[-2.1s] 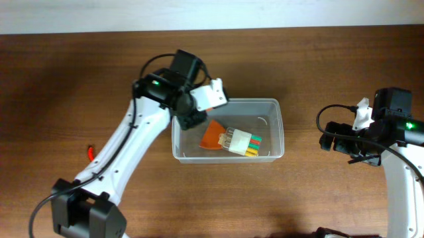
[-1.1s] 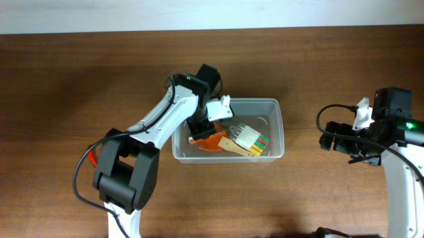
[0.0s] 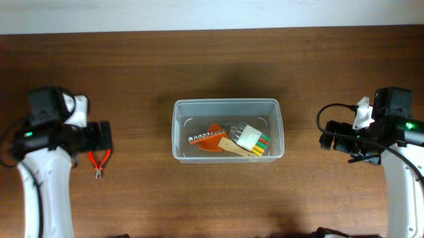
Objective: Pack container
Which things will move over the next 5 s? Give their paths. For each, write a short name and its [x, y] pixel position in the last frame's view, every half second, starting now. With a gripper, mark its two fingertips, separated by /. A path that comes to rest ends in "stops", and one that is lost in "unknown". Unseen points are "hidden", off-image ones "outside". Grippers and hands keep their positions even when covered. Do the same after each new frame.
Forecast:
red-handled pliers: [99, 160] [99, 160] [100, 160] [103, 162] [104, 163] [112, 145] [123, 119] hidden hidden [206, 142] [206, 142]
robot's left gripper: [73, 140]/[109, 136] [91, 147]/[122, 147] [99, 157]/[128, 157] [106, 158]/[122, 158] [114, 159]/[116, 159] [115, 159]/[117, 159] [126, 116]/[128, 116] [203, 112]/[204, 114] [213, 137]/[214, 138] [208, 130]/[215, 145] [167, 77]/[192, 96]
robot's right gripper: [321, 139]/[354, 150] [321, 140]/[354, 150] [321, 140]/[354, 150] [321, 140]/[354, 150] [321, 140]/[354, 150] [321, 140]/[354, 150] [321, 139]/[354, 150] [321, 139]/[354, 150] [321, 139]/[354, 150] [322, 135]/[355, 146] [301, 104]/[336, 104]

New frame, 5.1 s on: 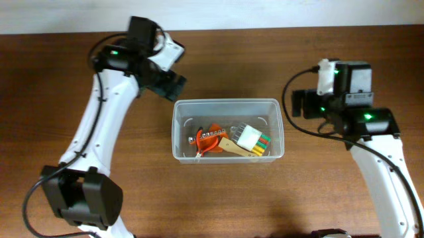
robot's left gripper: [156, 74]/[183, 90] [117, 82]/[149, 89] [110, 116]/[146, 126] [96, 143]/[136, 149] [97, 150]/[137, 157] [100, 158]/[138, 165] [100, 158]/[138, 165] [100, 158]/[138, 165] [100, 159]/[138, 165] [100, 159]/[138, 165] [118, 153]/[154, 164]
robot's right gripper: [294, 98]/[329, 95] [304, 90]/[341, 86] [316, 134]/[356, 135] [322, 158]/[362, 163] [322, 158]/[362, 164] [326, 163]/[367, 170] [315, 141]/[352, 145] [306, 143]/[341, 146] stops

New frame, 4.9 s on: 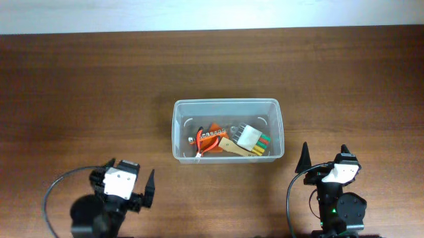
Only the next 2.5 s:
robot's left gripper: [116, 159]/[152, 170] [114, 148]/[150, 154] [101, 152]/[138, 151] stops

